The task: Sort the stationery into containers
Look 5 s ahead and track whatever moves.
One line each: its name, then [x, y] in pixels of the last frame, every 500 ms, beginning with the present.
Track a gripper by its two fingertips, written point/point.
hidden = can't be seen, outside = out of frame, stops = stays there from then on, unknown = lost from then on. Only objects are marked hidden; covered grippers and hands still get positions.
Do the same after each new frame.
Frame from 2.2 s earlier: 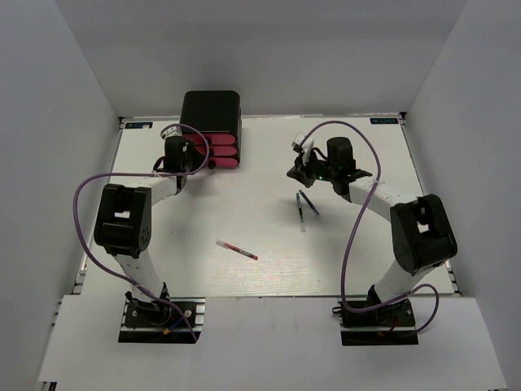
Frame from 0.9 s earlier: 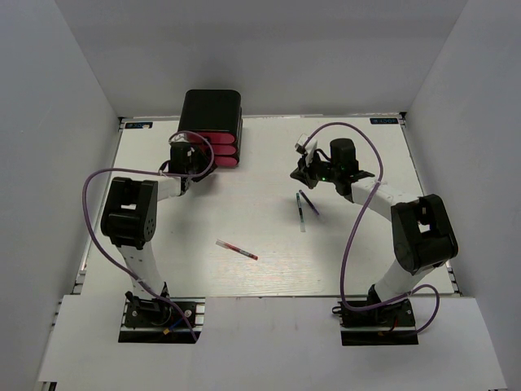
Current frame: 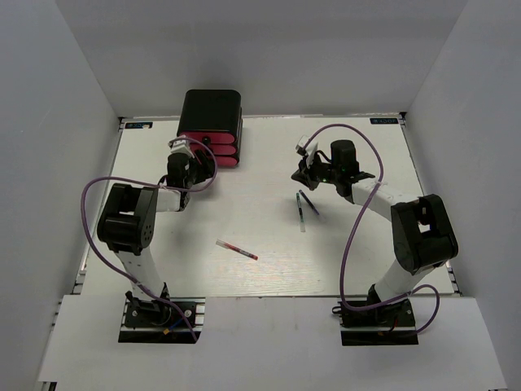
red pen: [237, 249] [237, 249] [237, 249] [237, 249] [237, 249] [237, 249] [237, 249] [237, 249] [237, 249] [236, 252] [225, 211]
robot's left gripper: [201, 168]/[215, 164] [202, 166]/[216, 163] [207, 163]/[214, 161] [207, 168]/[214, 166] [204, 180]/[216, 177] [196, 186]/[196, 186] [195, 218]/[205, 205] [219, 230]/[229, 213] [229, 250]/[240, 238] [236, 252]/[237, 251] [225, 215]/[226, 215]
robot's right gripper: [292, 176]/[292, 176] [292, 176]/[292, 176] [292, 176]/[292, 176] [292, 176]/[292, 176] [287, 190]/[297, 171] [298, 189]/[302, 184] [307, 200]/[314, 192] stops

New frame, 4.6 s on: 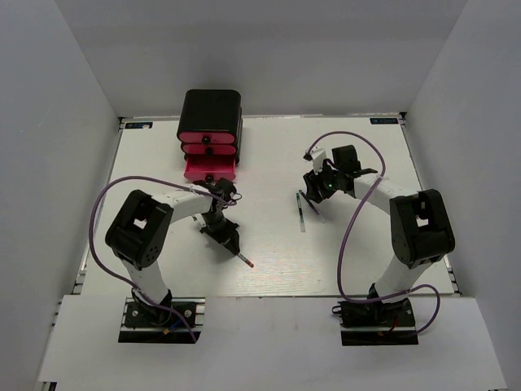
red pen: [236, 253] [223, 202] [212, 166] [211, 164] [212, 169] [212, 169] [212, 169] hidden hidden hidden hidden
purple pen: [311, 205] [311, 205] [311, 205] [311, 205] [311, 205] [312, 203] [282, 177] [218, 167] [210, 163] hidden hidden
green pen: [300, 212] [300, 212] [300, 212] [300, 212] [299, 213] [288, 226] [290, 235] stops
robot's left gripper: [236, 252]/[236, 251] [221, 201]/[221, 200] [209, 166]/[209, 164] [207, 167]/[208, 158] [204, 165]/[207, 152] [192, 182]/[199, 169] [194, 208]/[205, 198] [191, 219]/[203, 210] [190, 226]/[203, 217] [204, 214]/[214, 209] [253, 210]/[261, 211]
robot's right gripper: [307, 196]/[317, 188] [306, 197]/[315, 188] [306, 198]/[315, 190] [304, 200]/[316, 188] [308, 206]/[319, 196] [309, 200]/[309, 200] [271, 171]/[271, 171] [209, 167]/[209, 167] [206, 163]/[206, 159] [215, 164]/[215, 164] [293, 141]/[302, 136]

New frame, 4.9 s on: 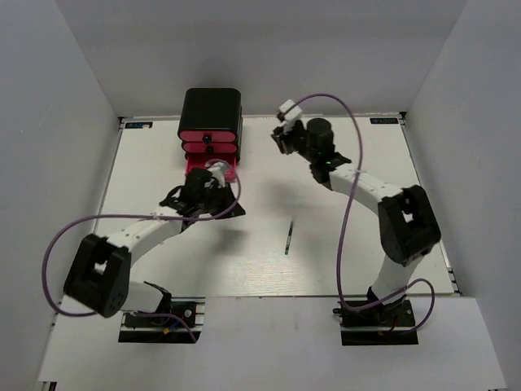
green pen: [290, 235] [290, 235] [286, 232] [267, 223] [241, 178] [220, 165] [214, 165] [215, 171] stops
robot's left gripper: [242, 212]/[244, 212] [284, 218]/[299, 223] [289, 226]/[292, 227] [269, 218]/[270, 219] [237, 170]/[238, 169] [215, 166]/[215, 165] [210, 166]/[210, 163] [207, 162]/[207, 160] [197, 178]/[199, 175] [182, 211]/[194, 196] [180, 221]/[192, 206]
robot's right gripper: [273, 136]/[280, 130] [330, 174]/[341, 171] [342, 170]/[353, 168] [332, 175]/[351, 169] [328, 182]/[340, 177] [328, 183]/[340, 178] [328, 184]/[340, 179] [323, 185]/[324, 184] [274, 180]/[274, 180] [244, 173]/[244, 173] [236, 174]/[236, 174]

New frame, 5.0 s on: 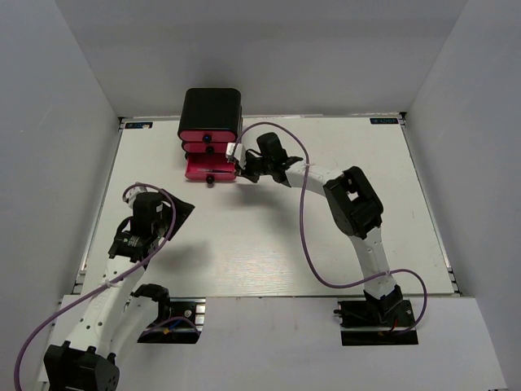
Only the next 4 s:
pink bottom drawer: [211, 167] [211, 167] [211, 167] [211, 167] [211, 165] [212, 161] [212, 156] stops
robot's left gripper: [180, 221]/[192, 206] [179, 222]/[191, 207] [179, 224]/[191, 208] [179, 224]/[190, 208] [178, 226]/[190, 211] [176, 228]/[188, 212] [176, 231]/[187, 215] [177, 225]/[189, 208] [188, 206]/[205, 194]
robot's right gripper: [236, 174]/[236, 174] [234, 171]/[234, 171] [231, 168]/[231, 168] [223, 186]/[223, 186] [220, 174]/[220, 174] [220, 167]/[220, 167] [219, 158]/[219, 158] [232, 185]/[233, 181] [246, 186]/[261, 165]

